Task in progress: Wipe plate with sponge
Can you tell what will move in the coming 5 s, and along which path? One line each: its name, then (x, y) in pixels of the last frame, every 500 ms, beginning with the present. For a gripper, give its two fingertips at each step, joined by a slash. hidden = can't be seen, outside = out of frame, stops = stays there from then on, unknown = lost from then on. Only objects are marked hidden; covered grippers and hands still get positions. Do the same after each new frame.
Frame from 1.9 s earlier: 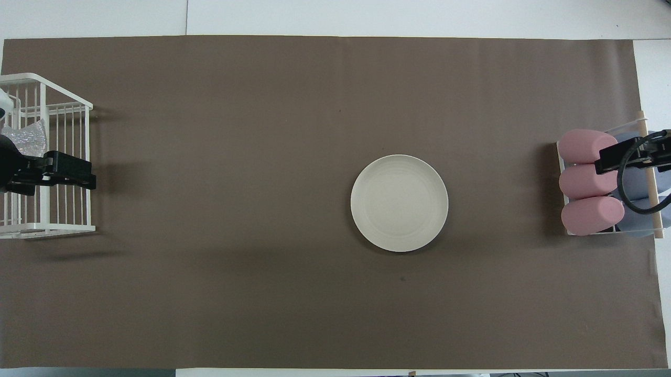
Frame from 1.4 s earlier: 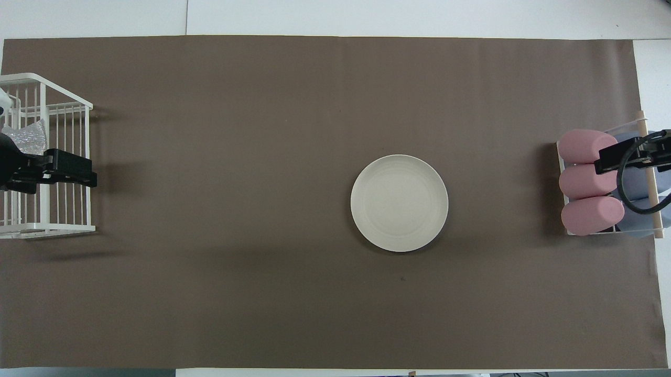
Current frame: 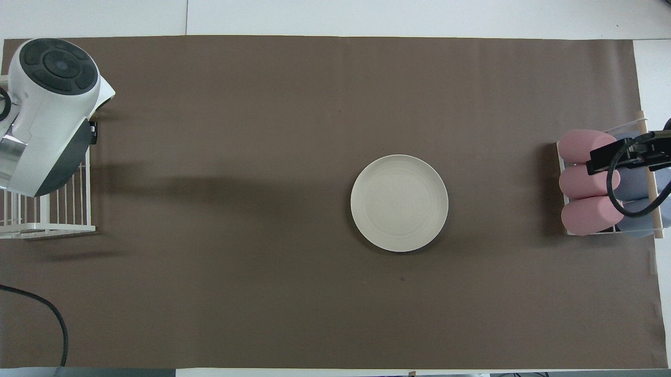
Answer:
silver mesh sponge: hidden hidden hidden hidden (75, 149) (153, 158) (194, 173) (247, 194) (294, 211) (309, 215) (308, 217)
robot's left gripper: (63, 137)/(4, 131) (61, 139)/(6, 136) (33, 138)/(24, 138) (21, 127)/(18, 127) (82, 135)/(79, 136) (151, 141)/(148, 142) (210, 169)/(209, 171) (255, 191)/(255, 192) (300, 202)/(300, 203) stops
robot's right gripper: (642, 162)/(584, 167) (635, 162)/(578, 168) (635, 163)/(577, 168) (635, 164)/(577, 166) (624, 172)/(565, 158) (567, 191)/(517, 155) (466, 223)/(438, 169) (390, 227)/(364, 176) (343, 242)/(322, 191) (347, 233)/(331, 182) (330, 233)/(321, 182)

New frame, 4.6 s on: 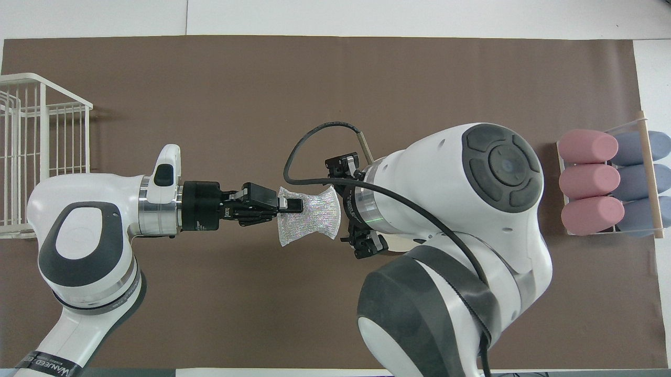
silver mesh sponge: (309, 216) (307, 217) (307, 217) (304, 218) (299, 221) (311, 223) (341, 222) (359, 224) (376, 217) (399, 207) (406, 205)
robot's left gripper: (298, 205)/(297, 206) (296, 205)/(296, 206) (296, 205)/(296, 206) (296, 206)/(296, 207) (298, 211)/(297, 212) (296, 204)/(289, 218) (292, 201)/(284, 218) (265, 198)/(247, 210) (231, 182)/(205, 196) (203, 181)/(168, 186) (190, 178)/(154, 184)
robot's right gripper: (346, 229)/(331, 178) (328, 236)/(319, 186) (325, 250)/(316, 200) (318, 245)/(310, 204) (313, 224)/(312, 216) (316, 223)/(315, 217) (358, 218)/(357, 213) (375, 222)/(374, 217) (387, 212)/(385, 207) (411, 199)/(409, 195) (411, 200)/(409, 196)

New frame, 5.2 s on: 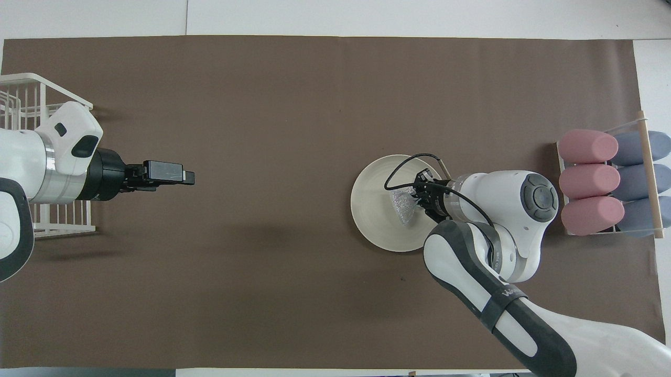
silver mesh sponge: (406, 205) (377, 218) (408, 203) (376, 216) (360, 222) (362, 229) (342, 243) (326, 248) stops
robot's left gripper: (190, 178)/(155, 184) (192, 179)/(157, 185) (194, 179)/(158, 185) (194, 179)/(159, 185) (204, 182)/(167, 187) (242, 185)/(212, 195) (287, 188)/(266, 206) (308, 202)/(289, 219) (310, 214)/(291, 229) (319, 225)/(309, 232) (317, 231)/(316, 232)
robot's right gripper: (395, 208)/(393, 203) (384, 213)/(382, 208) (420, 195)/(418, 191) (375, 215)/(373, 210) (372, 214)/(370, 210) (382, 224)/(380, 218) (358, 241)/(356, 234) (348, 246)/(347, 239) stops

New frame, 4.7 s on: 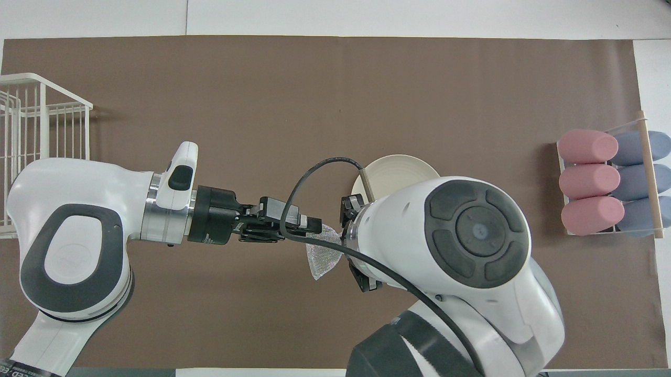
silver mesh sponge: (326, 248) (330, 249) (333, 249) (328, 246) (308, 241) (276, 254) hidden hidden (107, 243) (47, 191) hidden
robot's left gripper: (318, 230)/(315, 232) (317, 231)/(316, 232) (317, 232)/(316, 233) (312, 228)/(311, 229) (291, 222)/(290, 223) (271, 237)/(270, 237) (225, 254)/(223, 254) (175, 249)/(173, 249) (123, 228)/(122, 228) (62, 175)/(60, 175) (21, 131)/(19, 131)
robot's right gripper: (348, 246)/(347, 238) (348, 245)/(347, 238) (376, 251)/(360, 228) (447, 224)/(406, 189) (520, 191)/(473, 172) (538, 180)/(490, 172) (587, 170)/(535, 171) (630, 169)/(576, 168) (641, 159)/(586, 159) (642, 154)/(587, 153) (643, 152)/(588, 151)

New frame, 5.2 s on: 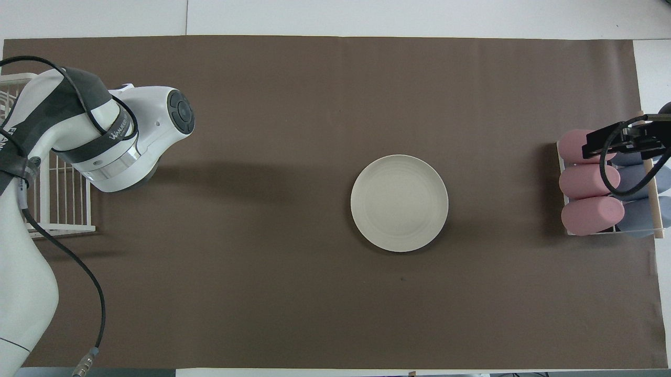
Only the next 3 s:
robot's left gripper: (21, 127)/(19, 127) (32, 130)/(30, 129) (43, 132)/(27, 129) (67, 133)/(15, 126) (75, 131)/(13, 135) (75, 150)/(13, 165) (101, 177)/(47, 187)
robot's right gripper: (642, 151)/(587, 151) (643, 151)/(587, 151) (642, 151)/(586, 151) (640, 151)/(584, 151) (636, 150)/(580, 151) (632, 151)/(575, 151) (630, 151)/(573, 151)

